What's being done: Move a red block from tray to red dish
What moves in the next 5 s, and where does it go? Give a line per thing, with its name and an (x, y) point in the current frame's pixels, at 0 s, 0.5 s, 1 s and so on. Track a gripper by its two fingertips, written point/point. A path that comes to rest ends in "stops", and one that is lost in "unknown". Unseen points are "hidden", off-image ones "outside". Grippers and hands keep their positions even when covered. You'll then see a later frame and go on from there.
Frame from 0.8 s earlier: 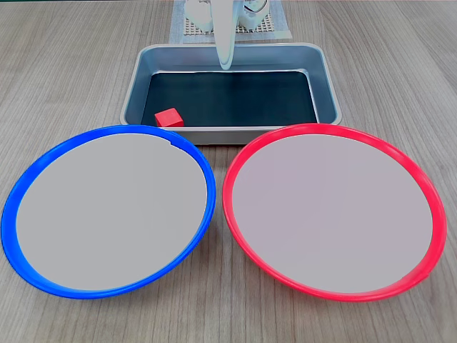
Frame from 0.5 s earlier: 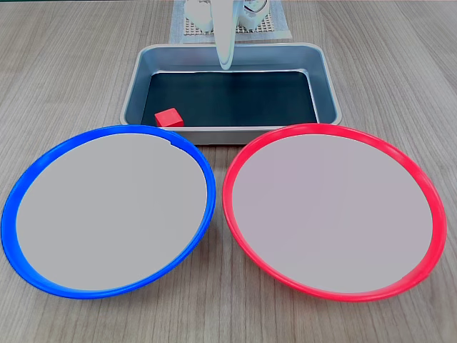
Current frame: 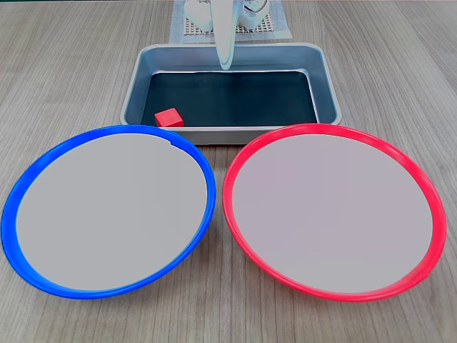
red block: (169, 120) (169, 120) (169, 120) (169, 120) (169, 120) (166, 119) (167, 112) (149, 123) (127, 138) (169, 136) (303, 157)
white robot gripper: (226, 69)/(225, 64) (215, 69)/(214, 64) (195, 80)/(202, 82) (175, 91)/(190, 101) (156, 101)/(178, 119) (155, 115)/(175, 128) (158, 110)/(178, 126) (140, 120)/(163, 140) (118, 134)/(144, 157) (160, 131)/(186, 156) (286, 149)/(328, 177)

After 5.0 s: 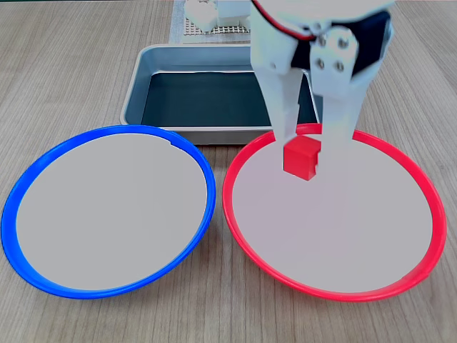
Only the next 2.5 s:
red block: (303, 157) (329, 200) (350, 234) stops
white robot gripper: (286, 149)/(328, 177) outside outside (212, 61)/(210, 55) (211, 69)/(208, 63) (211, 69)/(208, 63)

